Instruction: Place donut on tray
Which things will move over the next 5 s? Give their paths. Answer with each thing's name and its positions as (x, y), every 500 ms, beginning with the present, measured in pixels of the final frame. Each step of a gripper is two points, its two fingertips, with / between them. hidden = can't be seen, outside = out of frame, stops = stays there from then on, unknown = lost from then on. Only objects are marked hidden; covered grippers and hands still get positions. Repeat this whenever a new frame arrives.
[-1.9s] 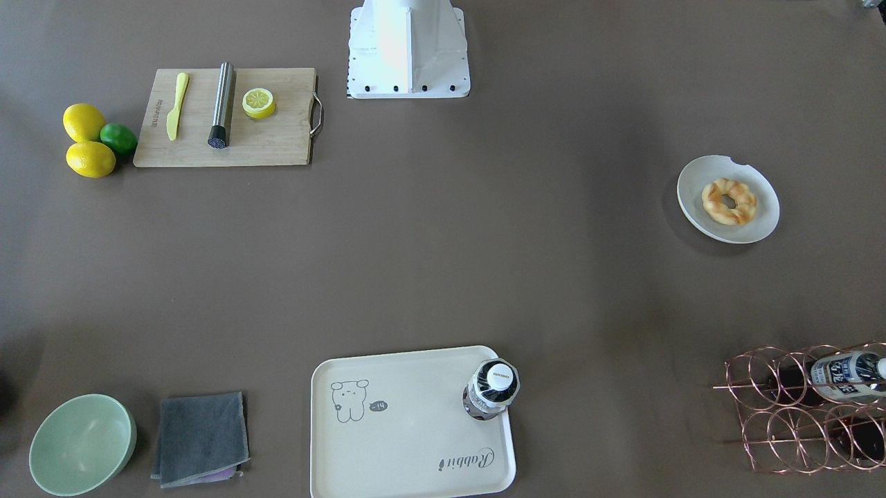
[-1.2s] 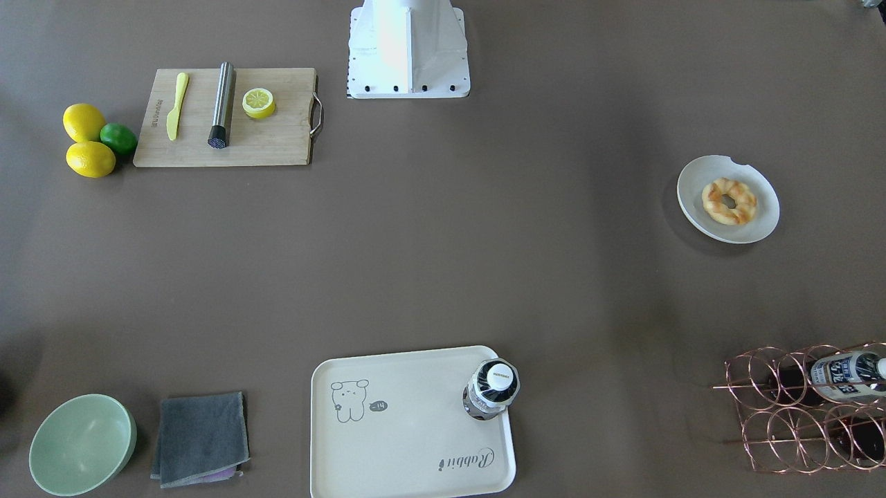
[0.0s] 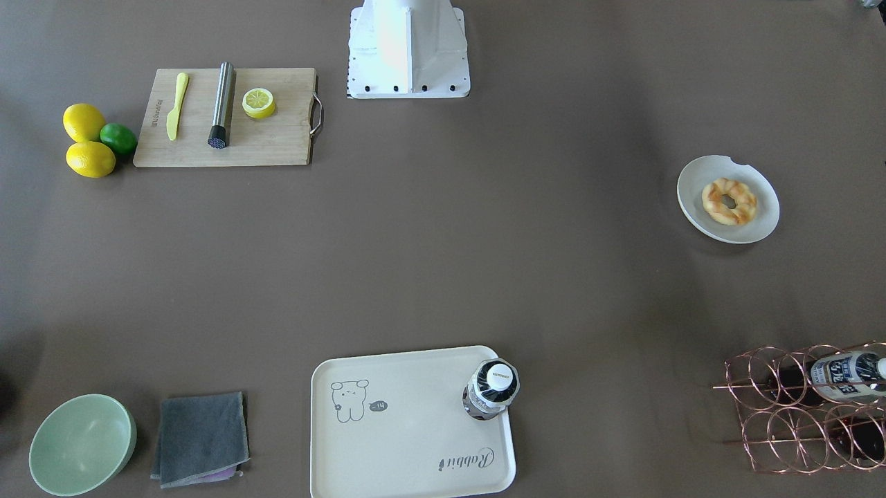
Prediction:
white plate: (728, 199) (728, 199) (728, 199) (728, 199) (728, 199) (728, 199) (728, 199) (728, 199) (728, 199) (720, 203) (709, 209)
golden twisted donut: (730, 201) (730, 201) (730, 201) (730, 201) (730, 201) (730, 201) (730, 201) (730, 201) (730, 201) (720, 202) (706, 205)
robot's left gripper: outside outside/(882, 162) outside outside/(879, 207) (862, 231)/(818, 217) (812, 208)/(779, 193) (794, 205)/(773, 195) (789, 207)/(771, 199) (784, 208)/(768, 200) (777, 207)/(771, 204) (770, 204)/(769, 204)
robot's right gripper: outside outside outside outside outside (8, 210)/outside stops

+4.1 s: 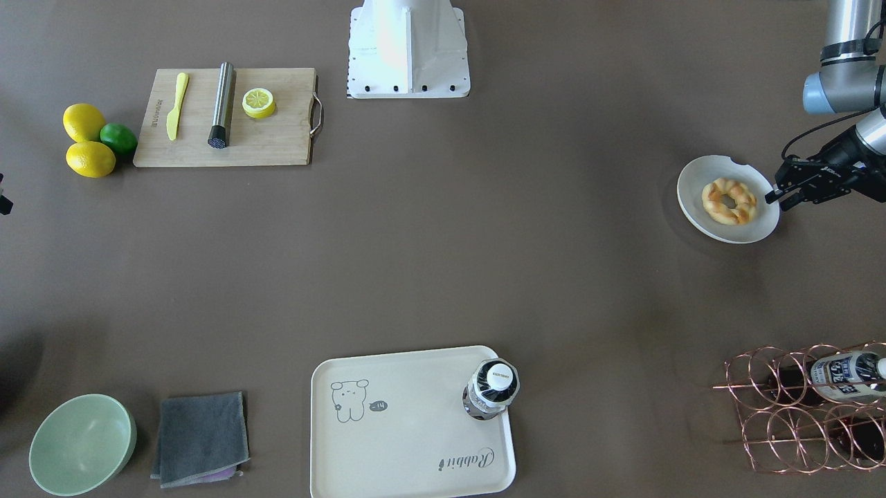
white plate: (728, 199) (717, 205) (706, 210) (695, 216) (636, 226) (516, 210) (406, 193) (361, 181) (316, 170) (293, 165) (295, 166)
golden twisted donut: (730, 201) (716, 203) (703, 205) (690, 207) (635, 216) (522, 202) (418, 186) (373, 175) (329, 165) (307, 160) (309, 161)
robot's left gripper: (782, 208)/(767, 201) (775, 205)/(773, 204) (766, 205)/(765, 204) (743, 224)/(743, 224) (695, 233)/(695, 233) (565, 215)/(564, 215) (454, 184)/(453, 184) (377, 165)/(377, 165) (360, 159)/(359, 159) stops
robot's right gripper: (7, 208)/outside (7, 208)/outside (8, 208)/outside (47, 215)/outside (141, 214)/(88, 223) (215, 189)/(165, 199) (238, 174)/(190, 183) (255, 166)/(208, 173) (260, 157)/(216, 157) (248, 160)/(210, 158) (236, 159)/(227, 159)

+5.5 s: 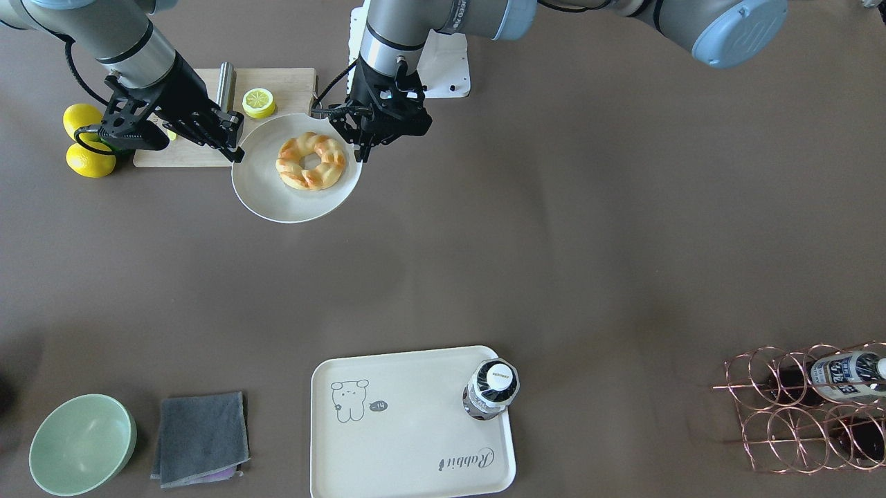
white plate: (296, 167) (298, 168) (299, 169) (299, 169) (305, 201) (332, 287) (362, 380) (378, 417) (387, 427) (395, 436) (395, 436)
golden twisted donut: (312, 162) (314, 160) (316, 159) (316, 162) (323, 194) (350, 279) (380, 372) (395, 410) (404, 423) (411, 433) (411, 433)
robot's left gripper: (361, 160)/(359, 160) (361, 159)/(360, 159) (369, 153)/(361, 153) (417, 150)/(366, 142) (486, 163)/(433, 151) (570, 181)/(517, 167) (593, 187)/(541, 172) (594, 190)/(541, 175) (597, 193)/(544, 178) (637, 200)/(583, 184) (802, 212)/(744, 197)
robot's right gripper: (241, 160)/(239, 159) (242, 160)/(240, 160) (242, 159)/(240, 159) (242, 158)/(241, 158) (247, 183)/(246, 183) (270, 264)/(269, 264) (306, 356)/(304, 355) (328, 405)/(327, 404) (348, 415)/(326, 405) (257, 355)/(205, 345) (82, 277)/(25, 278)

